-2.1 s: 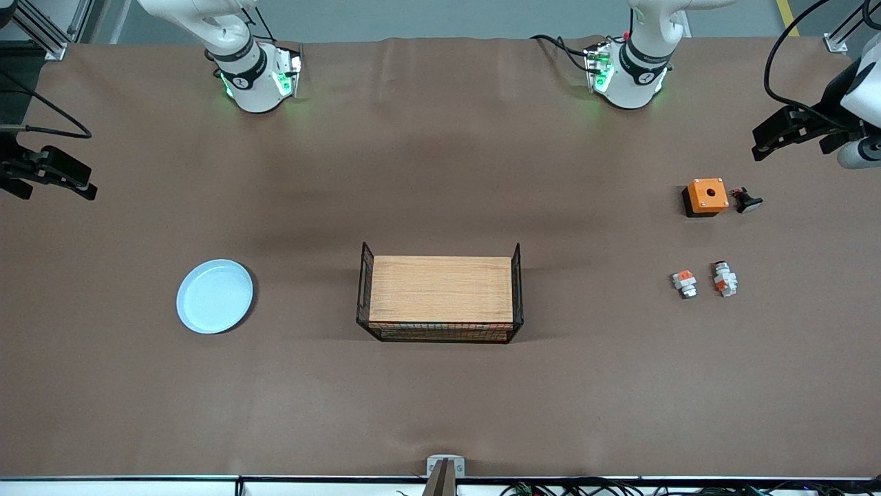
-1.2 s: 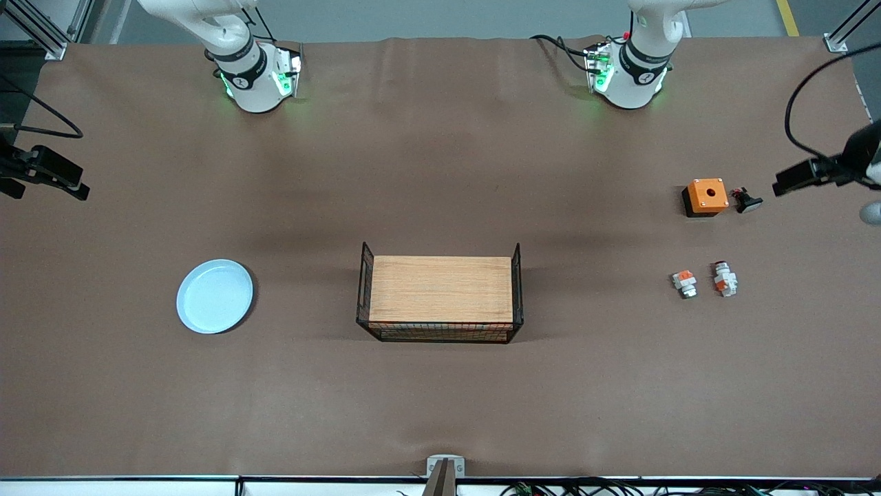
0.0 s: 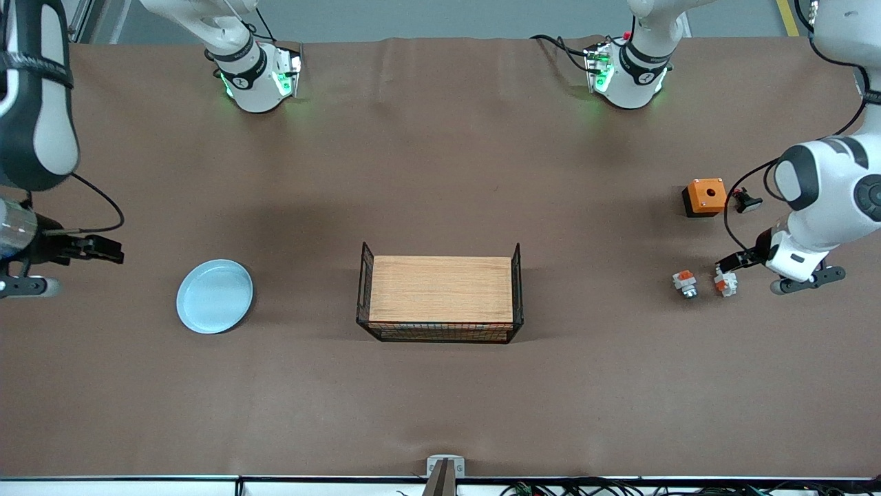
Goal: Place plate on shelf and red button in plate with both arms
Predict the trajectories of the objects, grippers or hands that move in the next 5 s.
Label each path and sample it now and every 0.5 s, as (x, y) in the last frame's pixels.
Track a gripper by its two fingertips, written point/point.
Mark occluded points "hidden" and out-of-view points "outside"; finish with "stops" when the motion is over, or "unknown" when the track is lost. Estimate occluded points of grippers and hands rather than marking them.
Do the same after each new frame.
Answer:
light blue plate: (215, 296) (215, 296) (215, 296) (215, 296) (215, 296) (216, 298) (214, 298) (214, 275) (250, 234) (311, 189) (372, 168)
red push button with white body: (724, 278) (724, 278) (724, 278) (724, 278) (732, 285) (741, 283) (749, 275) (750, 265) (741, 259) (727, 257) (714, 254)
robot's left gripper: (724, 271)/(759, 261) (708, 281)/(742, 272) (711, 282)/(742, 274) (711, 283)/(730, 278) (718, 287)/(730, 284) (731, 287)/(745, 285) (736, 275)/(752, 273) (737, 261)/(754, 259) (731, 259)/(748, 257) (725, 258)/(741, 255) (699, 253)/(715, 249)
robot's right gripper: (71, 261)/(120, 259) (122, 283)/(163, 283) (146, 293)/(180, 296) (164, 294)/(192, 298) (175, 294)/(192, 297) (183, 295)/(186, 296) (178, 299)/(180, 299) (168, 275)/(169, 275) (183, 206)/(184, 206) (250, 129)/(252, 130) (359, 117)/(359, 118)

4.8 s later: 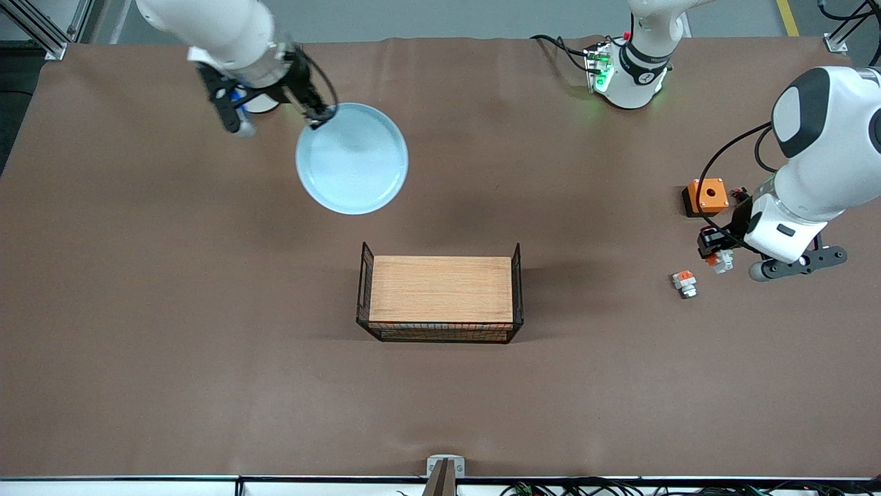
light blue plate: (352, 158) (415, 188) (445, 211) (447, 236) (451, 265) (449, 277) stops
red push button with white body: (717, 255) (707, 252) (694, 250) (692, 249) (657, 243) (610, 233) (548, 236) (502, 248) (483, 260) (463, 271) (455, 272)
robot's left gripper: (703, 254)/(719, 250) (692, 251)/(708, 248) (678, 249)/(694, 245) (677, 249)/(693, 245) (644, 244)/(659, 239) (594, 234)/(609, 227) (532, 231)/(545, 222) (490, 261)/(502, 250) (476, 270)/(487, 260) (454, 279)/(464, 269) (443, 275)/(455, 264)
robot's right gripper: (327, 114)/(327, 116) (408, 143)/(408, 144) (441, 166)/(441, 167) (440, 193)/(440, 195) (443, 225)/(443, 226) (440, 238)/(440, 239) (437, 243)/(438, 247) (427, 232)/(432, 257) (395, 200)/(404, 244) (284, 134)/(309, 178) (164, 131)/(202, 159)

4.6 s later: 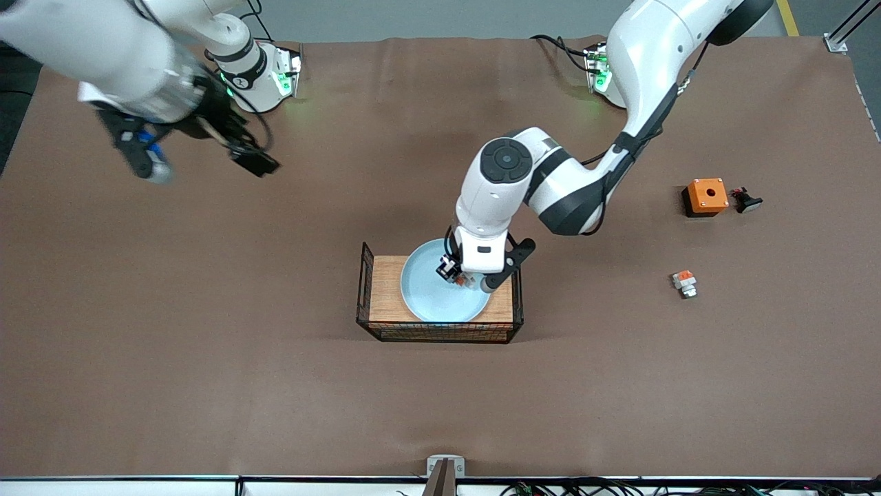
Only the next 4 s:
robot's left gripper: (450, 278)/(460, 268) (442, 279)/(459, 264) (474, 301)/(506, 273) (614, 275)/(662, 252) (742, 216)/(802, 201) (755, 182)/(818, 174) (756, 159)/(818, 154) stops
robot's right gripper: (247, 127)/(277, 167) (149, 139)/(189, 163) (87, 170)/(135, 180) (45, 184)/(100, 186) (25, 186)/(82, 186) (27, 187)/(83, 187) (19, 186)/(75, 187) (13, 186)/(71, 186) (12, 186)/(70, 185)

